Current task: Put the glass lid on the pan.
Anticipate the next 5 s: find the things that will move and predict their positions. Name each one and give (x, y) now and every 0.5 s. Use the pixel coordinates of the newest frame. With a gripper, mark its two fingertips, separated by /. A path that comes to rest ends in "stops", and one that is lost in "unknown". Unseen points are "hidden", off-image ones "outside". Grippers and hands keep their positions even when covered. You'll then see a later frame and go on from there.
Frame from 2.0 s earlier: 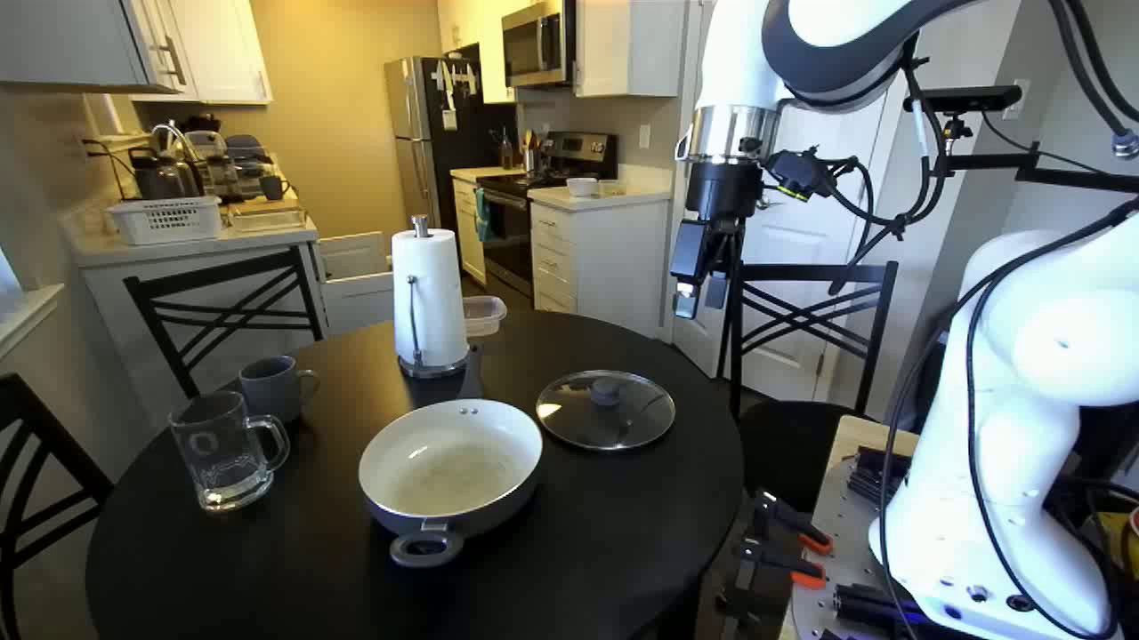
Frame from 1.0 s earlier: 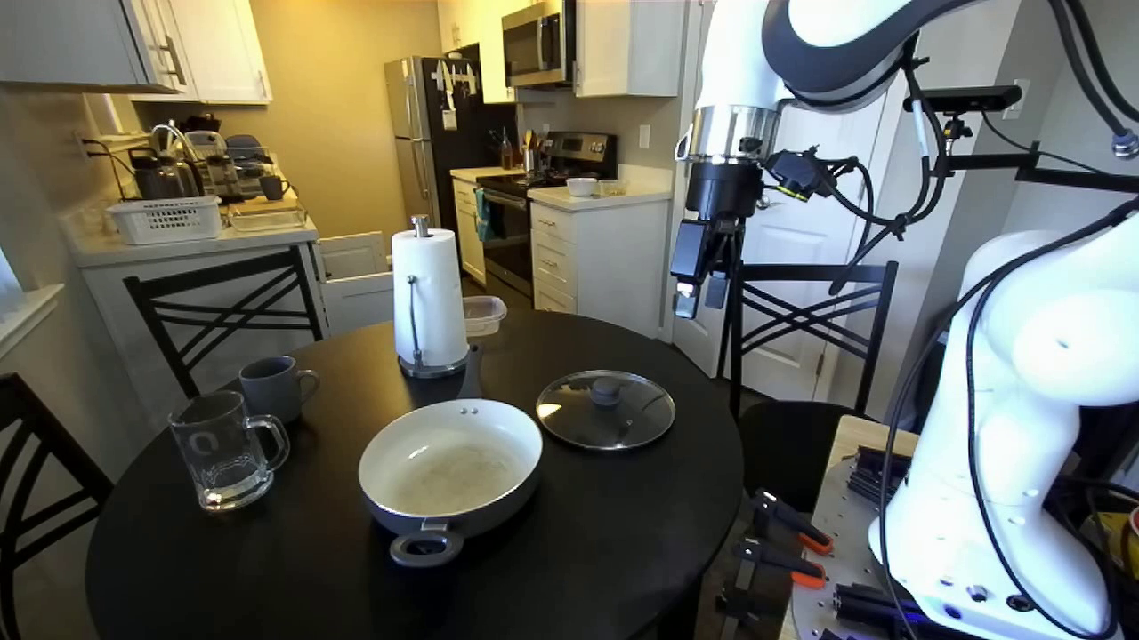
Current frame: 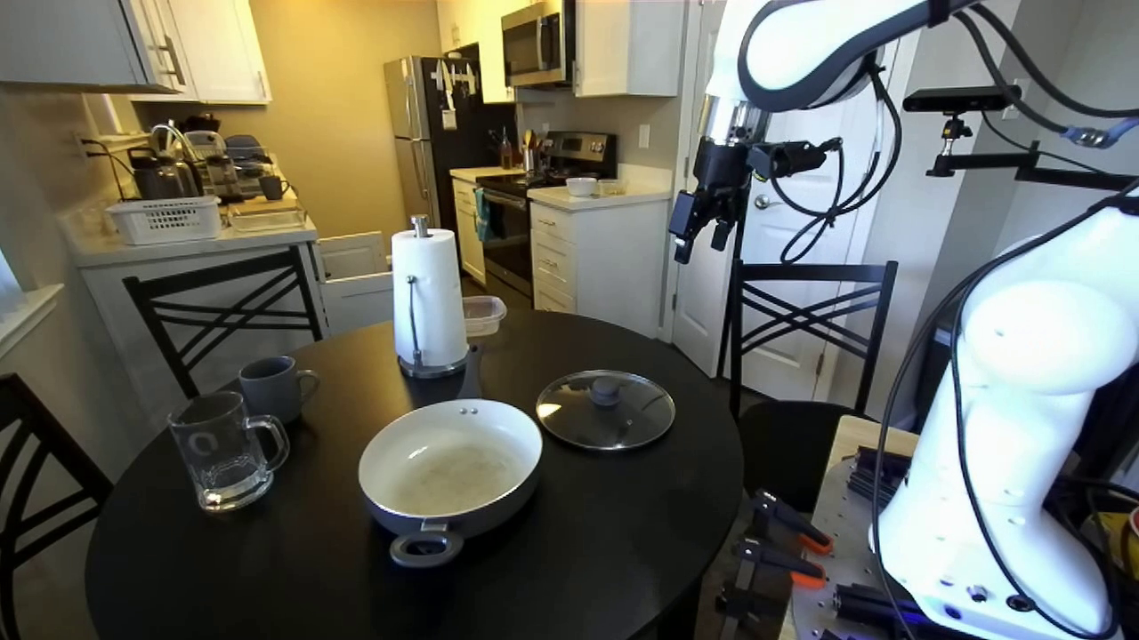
gripper: (717, 250)/(683, 262) (701, 290)/(668, 302) (680, 317)/(644, 326) (676, 316)/(640, 325) (674, 322)/(638, 331) (653, 354)/(618, 366) (635, 373)/(601, 388) (633, 387)/(600, 404) (628, 382)/(596, 398) (623, 386)/(598, 398) (618, 387)/(599, 397)

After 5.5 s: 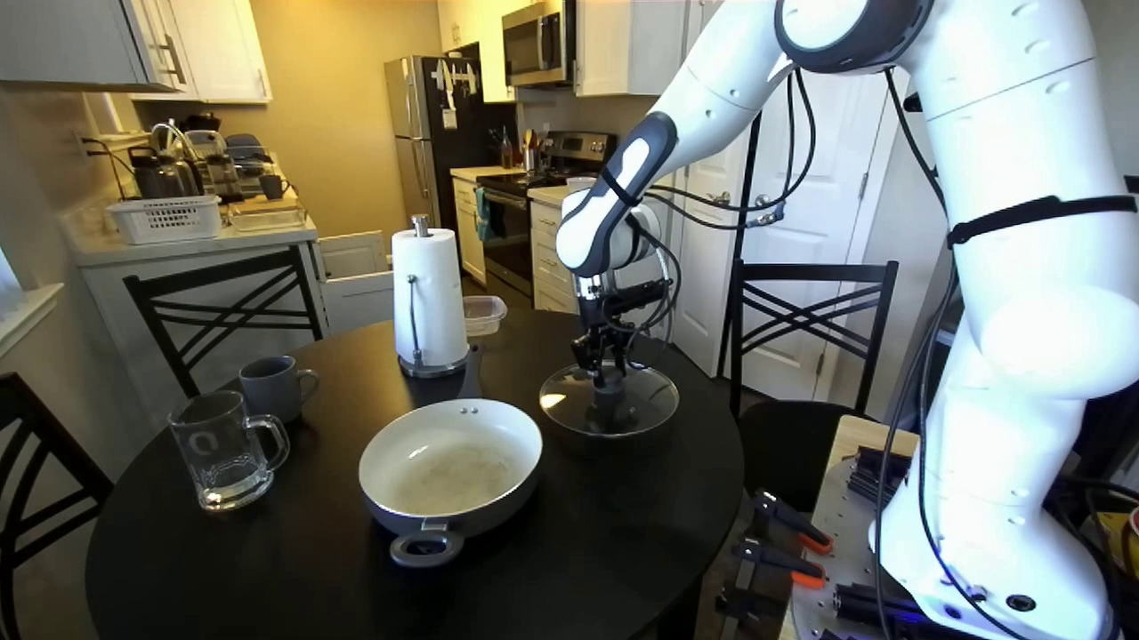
glass lid with gray knob: (609, 398) (591, 388) (573, 378) (547, 376) (505, 388) (487, 408) (469, 421) (451, 430) (433, 440) (437, 447) (445, 452)
gripper: (621, 378)/(601, 387) (618, 338)/(597, 349) (586, 335)/(567, 349) (558, 349)/(541, 366) (512, 360)/(501, 378) (486, 380)/(479, 399) (486, 380)/(480, 398) (481, 389)/(476, 408) (444, 402)/(439, 424) (438, 407)/(434, 429) (452, 416)/(446, 437)

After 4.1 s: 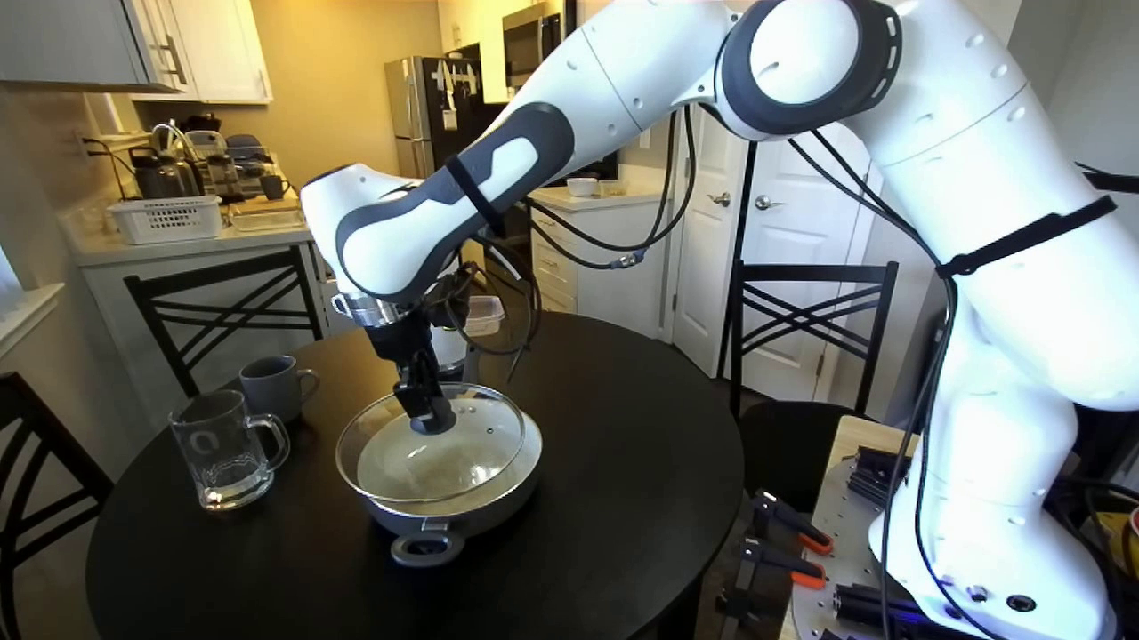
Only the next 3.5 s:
glass lid with gray knob: (431, 441) (438, 448) (447, 453) (453, 454) (448, 454) (440, 455) stops
gripper: (440, 403)/(436, 425) (440, 407)/(435, 430) (453, 417)/(447, 438) (463, 417)/(458, 438) (458, 413)/(455, 435) (446, 417)/(444, 440) (446, 404)/(441, 438) (443, 374)/(434, 410)

